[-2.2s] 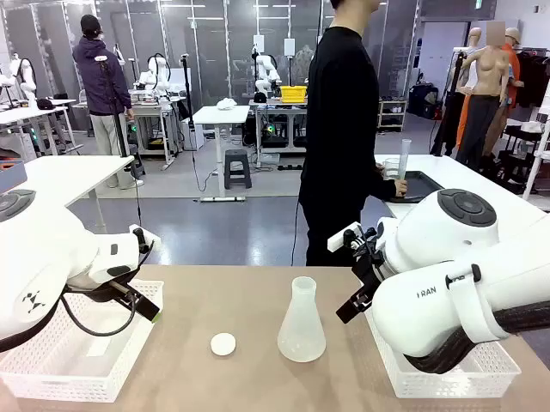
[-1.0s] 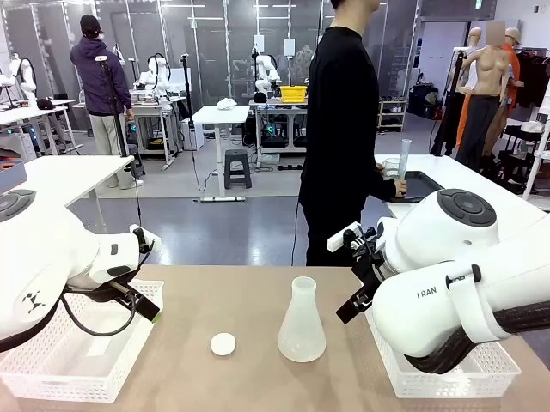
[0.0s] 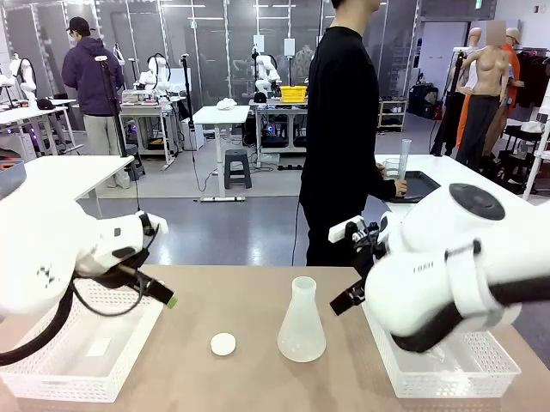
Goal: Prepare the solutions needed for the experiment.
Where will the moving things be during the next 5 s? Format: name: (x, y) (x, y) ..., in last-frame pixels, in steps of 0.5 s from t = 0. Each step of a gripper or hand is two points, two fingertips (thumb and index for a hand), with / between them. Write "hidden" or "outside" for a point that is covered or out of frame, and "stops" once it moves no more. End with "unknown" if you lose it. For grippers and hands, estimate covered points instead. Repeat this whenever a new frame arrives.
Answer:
plastic graduated cylinder: (402, 169) (402, 169) (402, 169) (402, 169) (402, 169) (401, 168) (383, 165) (344, 167) (297, 173) (252, 182) (243, 196)
clear plastic beaker: (393, 171) (393, 171) (393, 171) (393, 171) (393, 171) (395, 169) (398, 167) (376, 171) (339, 178) (307, 187) (310, 206)
hand on the left: (404, 180)/(407, 184) (404, 180)/(407, 184) (404, 180)/(407, 184) (403, 180)/(407, 184) outside outside (376, 173)/(377, 180) (347, 176)/(349, 183) (300, 180)/(302, 188) (256, 187)/(260, 198) (249, 202)/(249, 216)
hand on the right: (383, 166)/(384, 171) outside outside outside outside (390, 157)/(392, 162) (392, 153)/(394, 159) (373, 154)/(378, 159) (339, 160)/(348, 164) (314, 167)/(324, 173) (318, 184)/(329, 190)
robot's left gripper: (169, 309)/(142, 293) (162, 266)/(136, 259) (162, 267)/(136, 260) (170, 250)/(150, 252) (175, 250)/(165, 258) (173, 243)/(168, 253) (150, 232)/(152, 264) (138, 219)/(143, 255) stops
robot's right gripper: (367, 295)/(337, 313) (374, 255)/(346, 261) (374, 259)/(346, 265) (361, 260)/(339, 256) (336, 259)/(325, 242) (338, 258)/(329, 237) (348, 246)/(347, 217) (351, 249)/(353, 218) (351, 249)/(353, 219) (371, 246)/(359, 239) (377, 250)/(365, 249)

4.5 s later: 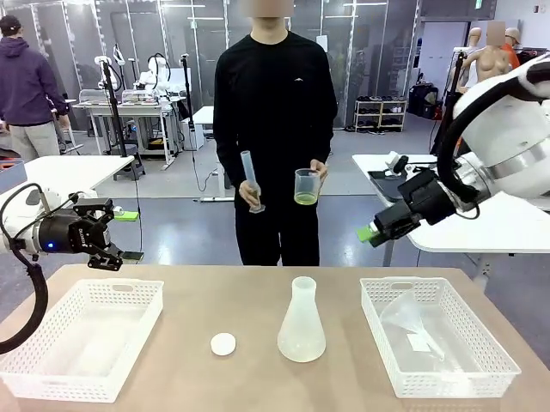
plastic graduated cylinder: (252, 182) (243, 196) (234, 210) (224, 221) (207, 226) (198, 227) (197, 228) (207, 229) (217, 229) (224, 230) (225, 230)
clear plastic beaker: (307, 187) (310, 206) (312, 225) (312, 239) (299, 233) (290, 232) (285, 233) (290, 237) (295, 240) stops
hand on the left: (256, 187)/(260, 198) (249, 202)/(249, 216) (241, 218)/(239, 234) (232, 231)/(228, 248) (217, 234)/(213, 250) (210, 236)/(206, 251) (210, 238)/(206, 251) (219, 239)/(216, 251) (229, 240)/(225, 251) (235, 240)/(231, 252) (235, 241)/(232, 252)
hand on the right: (314, 167)/(324, 173) (318, 184)/(329, 190) (322, 201)/(333, 208) (322, 213)/(334, 221) (307, 207)/(319, 215) (298, 205)/(309, 212) (294, 206)/(305, 214) (299, 209)/(311, 217) (305, 213)/(317, 220) (308, 215)/(321, 222) (308, 215)/(321, 223)
robot's right gripper: (371, 246)/(359, 239) (377, 250)/(365, 249) (396, 254)/(392, 269) (397, 241)/(412, 267) (398, 243)/(412, 269) (391, 278)/(411, 296) (390, 286)/(410, 298) (394, 288)/(413, 296) (398, 298)/(417, 304) (404, 305)/(421, 310) (410, 311)/(417, 313)

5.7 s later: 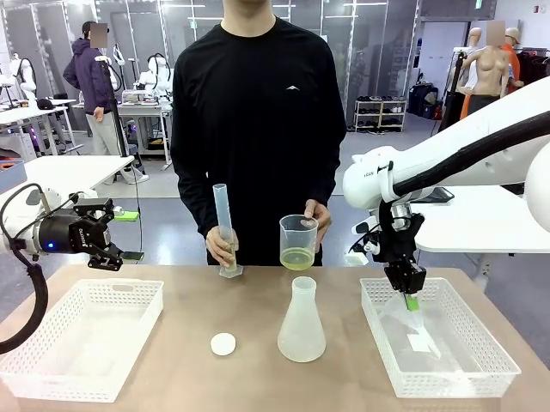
clear plastic funnel: (409, 320) (415, 284) (420, 247) (425, 224) (426, 222) (396, 213) (335, 203) (306, 210) (305, 213) (300, 222) (296, 232)
robot's right gripper: (412, 310)/(413, 310) (413, 294)/(414, 294) (419, 244)/(420, 245) (432, 223)/(433, 225) (431, 227)/(431, 228) (413, 223)/(413, 224) (338, 204)/(339, 206) (315, 220)/(316, 222) (317, 221)/(318, 223) (314, 227)/(315, 229) (306, 242)/(306, 244)

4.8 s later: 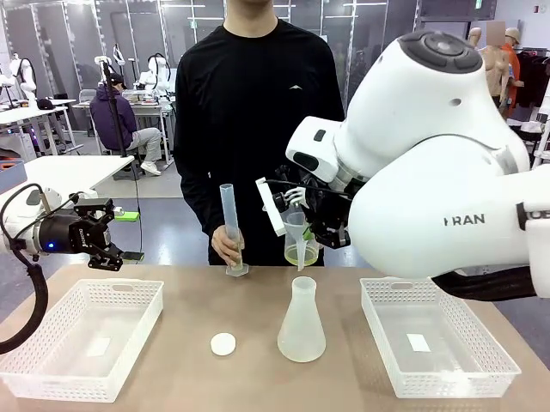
clear plastic funnel: (297, 228) (295, 237) (298, 247) (299, 255) (299, 264) (301, 268) (303, 270) stops
clear plastic beaker: (302, 239) (302, 240) (302, 241) (302, 242) (302, 242) (302, 242) (302, 242) (305, 243) (305, 243) (308, 242) (316, 237)
robot's right gripper: (307, 234)/(308, 236) (306, 246)/(306, 248) (309, 257)/(310, 259) (305, 265)/(305, 267) (305, 274)/(306, 276) (307, 280)/(309, 284) (305, 271)/(313, 296) (307, 273)/(317, 302) (304, 262)/(317, 303) (305, 261)/(318, 303) (327, 230)/(331, 273)

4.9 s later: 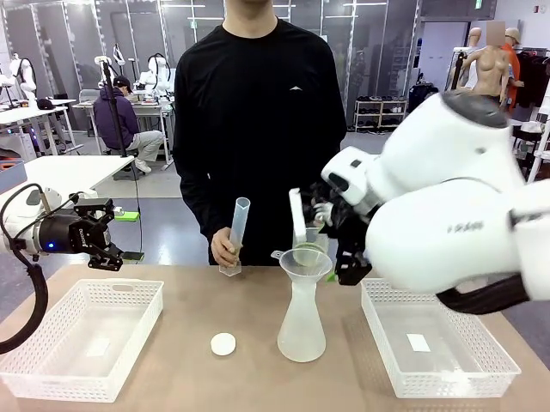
plastic graduated cylinder: (236, 237) (240, 228) (251, 227) (254, 228) (254, 227) (254, 225) (254, 222) (255, 221) (255, 221) (256, 221) (243, 220)
clear plastic beaker: (310, 241) (330, 228) (336, 228) (338, 232) (340, 233) (341, 231) (341, 228) (340, 228) (339, 229) (339, 230) (328, 230)
hand on the left: (241, 245)/(235, 252) (234, 230)/(230, 243) (238, 223)/(231, 236) (242, 221)/(230, 232) (241, 220)/(228, 228) (241, 218)/(227, 224) (243, 216)/(228, 220) (244, 215)/(228, 218) (245, 215)/(229, 218) (247, 215)/(229, 217) (238, 218)/(227, 224)
hand on the right: (320, 214)/(329, 223) (337, 195)/(349, 203) (337, 196)/(350, 202) (334, 203)/(346, 206) (331, 205)/(342, 208) (327, 204)/(338, 206) (322, 202)/(333, 203) (318, 202)/(329, 203) (314, 205)/(324, 204) stops
robot's right gripper: (321, 238)/(328, 281) (359, 218)/(351, 252) (406, 235)/(394, 254) (399, 233)/(386, 251) (401, 248)/(399, 239) (406, 251)/(415, 220) (409, 254)/(412, 220) (405, 260)/(407, 226) stops

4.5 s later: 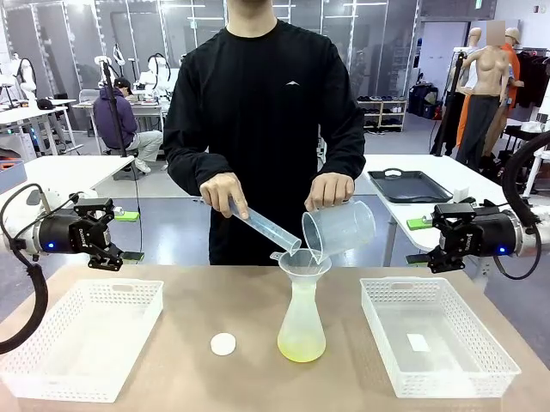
plastic graduated cylinder: (256, 221) (243, 220) (229, 219) (216, 217) (244, 216) (315, 219) (361, 238) (378, 264) (388, 279) stops
clear plastic beaker: (339, 230) (328, 230) (317, 229) (307, 229) (334, 229) (394, 247) (423, 270) (427, 289) (430, 300) stops
hand on the left: (247, 215)/(229, 217) (238, 218)/(227, 224) (229, 221)/(225, 231) (221, 224)/(223, 239) (248, 222)/(251, 235) (321, 224)/(324, 238) (351, 231)/(353, 244) (336, 239)/(339, 248) (279, 251)/(279, 258) (205, 262)/(201, 269) outside
hand on the right: (309, 207)/(319, 206) (310, 205)/(321, 207) (311, 203)/(322, 208) (312, 201)/(324, 209) (334, 202)/(344, 207) (390, 217)/(401, 222) (420, 234)/(431, 240) (421, 245)/(431, 253) (386, 253)/(392, 261) (329, 252)/(332, 261) (327, 250)/(330, 259)
robot's right gripper: (406, 260)/(407, 226) (406, 260)/(407, 226) (406, 260)/(407, 226) (407, 260)/(407, 228) (415, 246)/(397, 218) (419, 248)/(388, 224) (420, 248)/(389, 224) (396, 259)/(365, 236) (362, 263)/(331, 240) (351, 269)/(317, 248) (345, 279)/(311, 259)

